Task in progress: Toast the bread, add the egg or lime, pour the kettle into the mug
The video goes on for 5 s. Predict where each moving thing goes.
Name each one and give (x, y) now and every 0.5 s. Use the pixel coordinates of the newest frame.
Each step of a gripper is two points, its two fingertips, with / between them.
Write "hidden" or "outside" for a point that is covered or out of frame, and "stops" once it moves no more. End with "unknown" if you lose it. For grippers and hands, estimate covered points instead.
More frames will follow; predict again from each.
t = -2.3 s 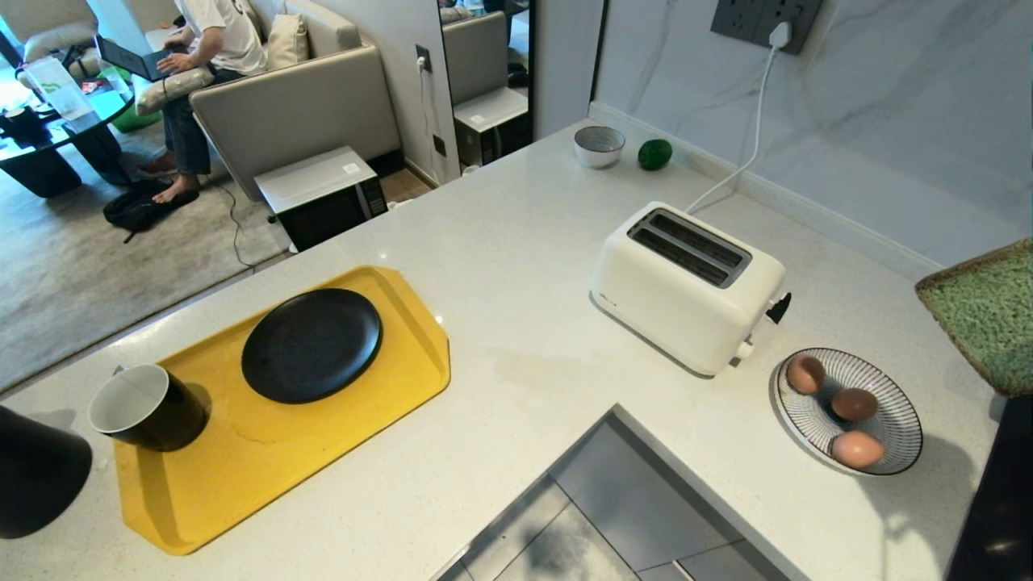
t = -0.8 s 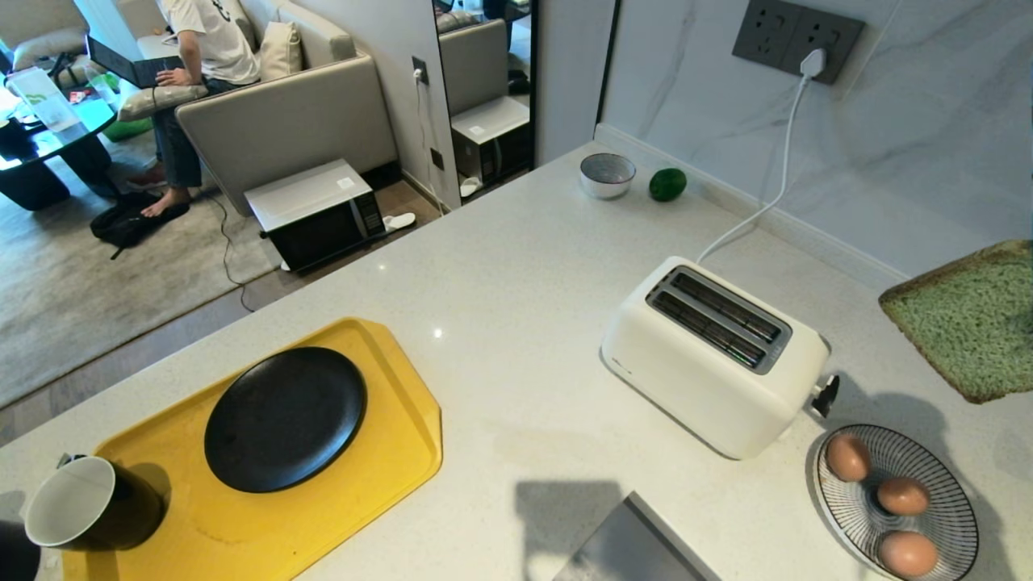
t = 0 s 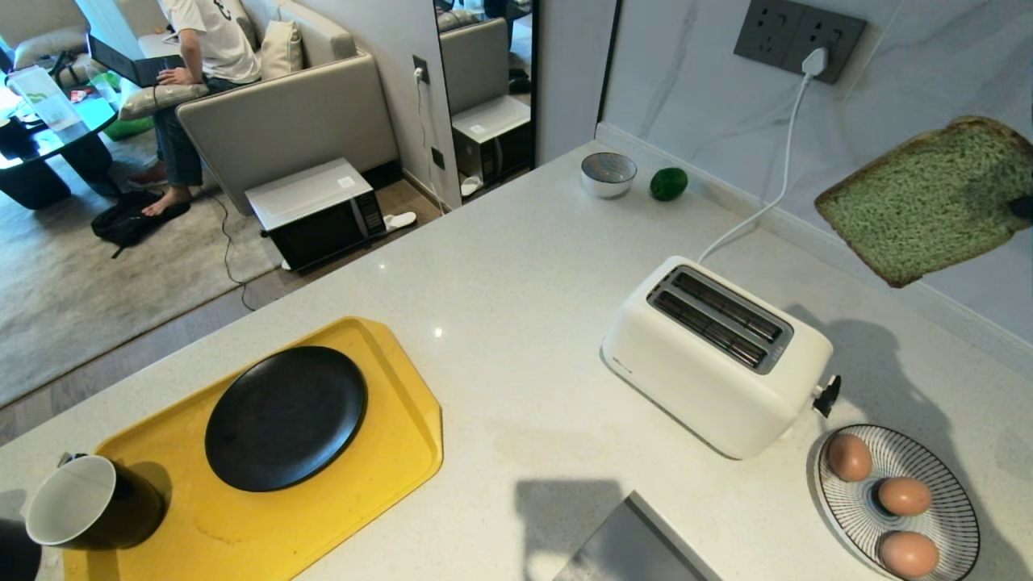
green bread slice: (928, 200) (866, 226) (802, 260) (779, 276) (763, 283) (756, 283) (765, 278) (767, 271) (767, 270) (767, 285) (757, 296)
robot's right gripper: (1016, 203)/(1018, 202) (917, 227)/(919, 226) (864, 257)/(866, 255) (836, 275)/(838, 274) (811, 270)/(812, 268) (802, 268)/(803, 266) (828, 263)/(830, 261) (825, 249)/(826, 247) (822, 249)/(823, 247) (835, 282)/(836, 281) (820, 291)/(821, 290)

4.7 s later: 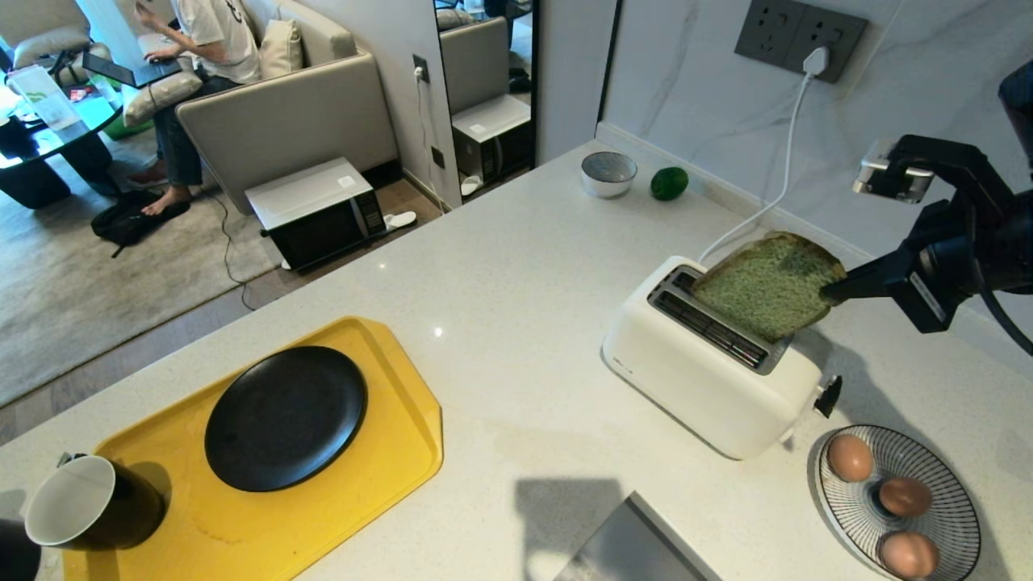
green bread slice: (762, 292) (753, 300) (746, 302) (740, 305) (734, 307) stops
robot's right gripper: (827, 288)/(828, 287) (814, 294)/(815, 292) (796, 289)/(797, 288) (787, 304)/(788, 302) (778, 319)/(806, 283) (800, 333)/(850, 288) (885, 372)/(892, 367) (878, 375)/(879, 374) (848, 386)/(849, 386) (837, 399)/(838, 398) (827, 401)/(828, 400)

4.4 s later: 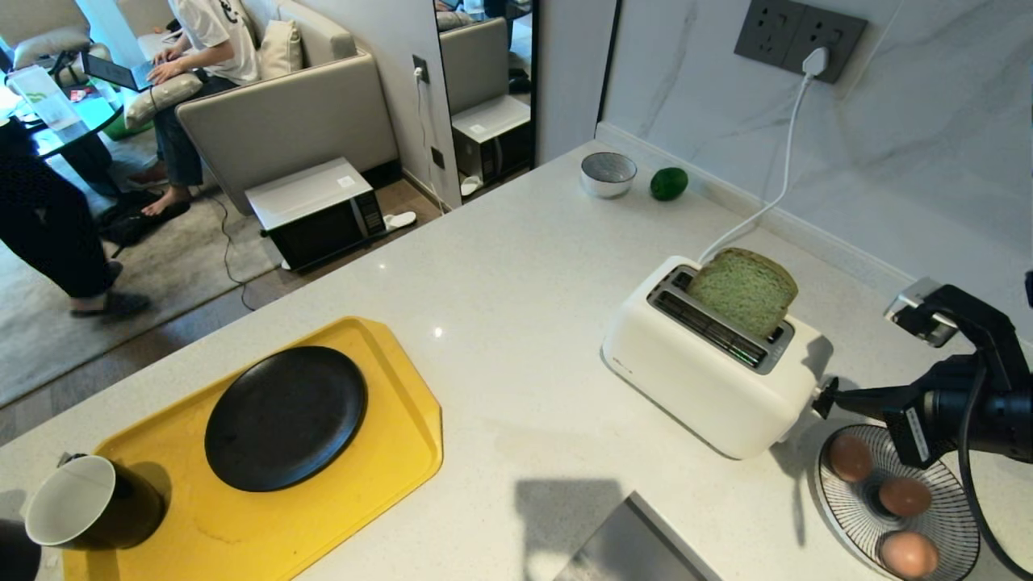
green bread slice: (734, 307) (732, 310) (730, 313) (727, 319) (721, 326) stops
black toaster lever: (826, 395) (823, 399) (820, 402) (815, 406) (809, 412) stops
robot's right gripper: (839, 396)/(840, 395) (829, 401)/(830, 401) (821, 405)/(822, 405) (811, 404)/(812, 403) (804, 411)/(805, 410) stops

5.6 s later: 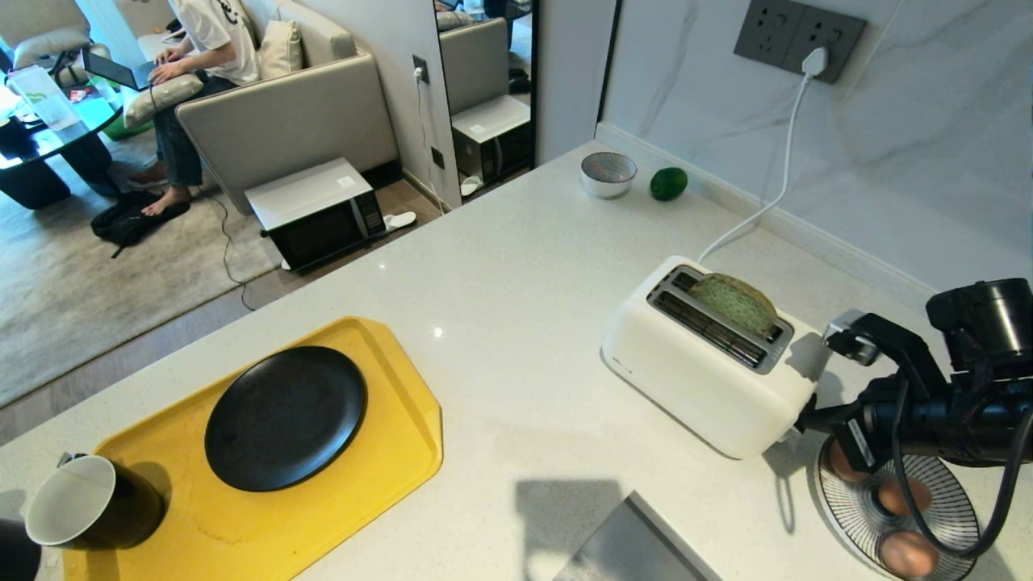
green bread slice: (720, 328) (720, 328) (720, 328) (720, 328) (720, 328) (720, 328) (720, 328) (720, 328) (720, 328) (725, 321) (733, 307)
black toaster lever: (805, 415) (805, 415) (805, 415) (805, 415) (805, 415) (805, 415) (805, 415) (805, 415) (806, 414) (813, 408) (824, 397)
robot's right gripper: (803, 416)/(804, 415) (803, 416)/(804, 415) (803, 417)/(804, 416) (803, 418)/(804, 418) (803, 419)/(804, 418) (803, 419)/(804, 418) (803, 419)/(804, 419) (802, 421)/(803, 420) (801, 421)/(803, 420) (812, 424)/(813, 423) (839, 416)/(840, 415)

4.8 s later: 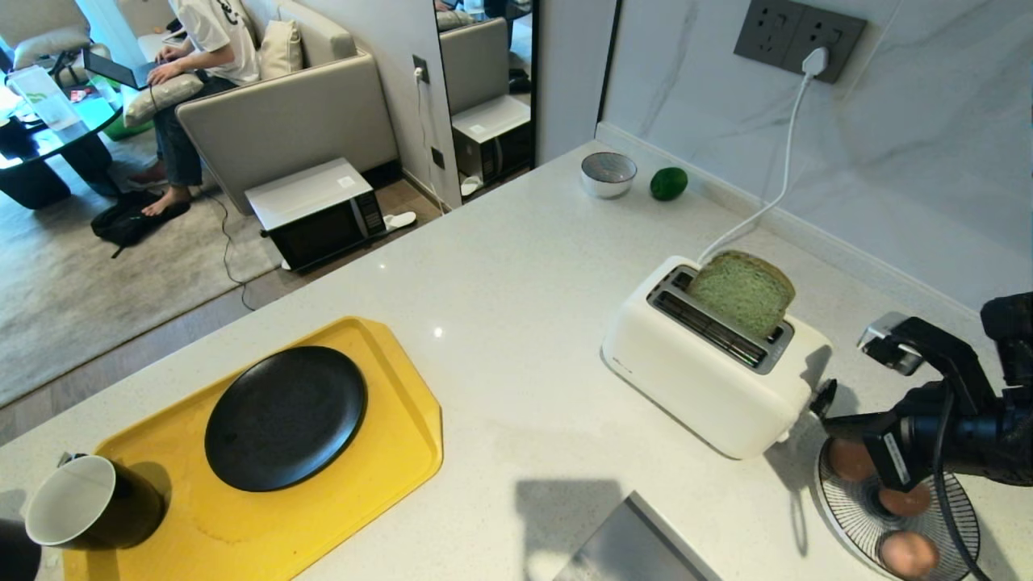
green bread slice: (733, 308) (734, 305) (734, 305) (734, 305) (734, 305) (734, 305) (734, 305) (734, 305) (734, 305) (734, 303) (758, 293)
robot's right gripper: (827, 422)/(828, 422) (862, 392)/(863, 391) (882, 310)/(883, 310) (855, 301)/(856, 300) (842, 306)/(843, 306) (822, 312)/(848, 293) (793, 300)/(841, 268) (767, 295)/(820, 261) (748, 294)/(802, 260) (752, 287)/(777, 271) (769, 277)/(771, 276)

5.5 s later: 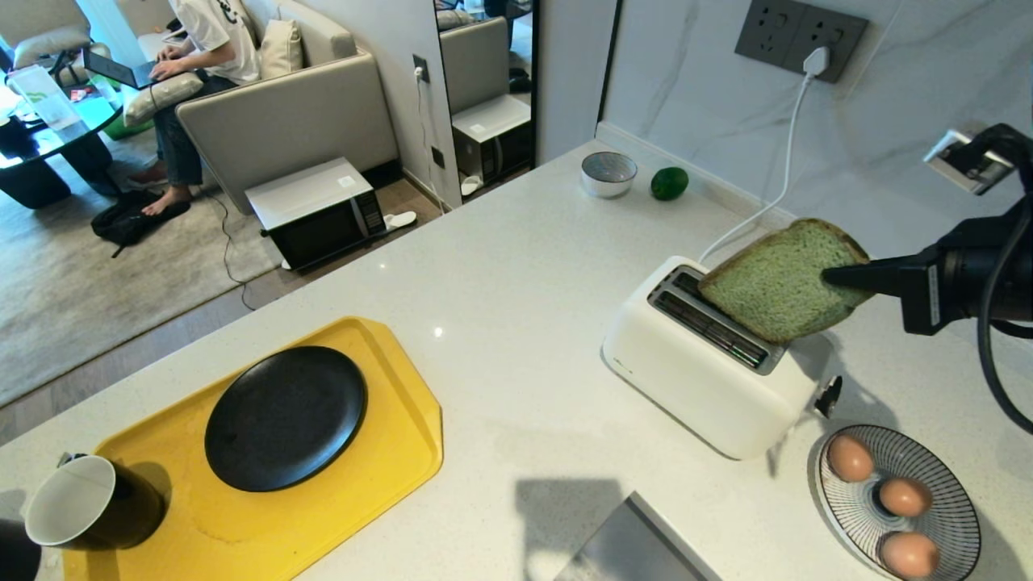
green bread slice: (786, 281) (913, 260) (980, 240) (1016, 219) (1031, 221) (1031, 236) (1031, 243) (1031, 248) stops
black toaster lever: (826, 395) (826, 395) (826, 395) (826, 395) (826, 395) (826, 395) (826, 395) (826, 395) (788, 330) (849, 350) (925, 384)
robot's right gripper: (831, 272)/(833, 271) (968, 232)/(972, 231) outside outside outside outside outside outside outside outside outside

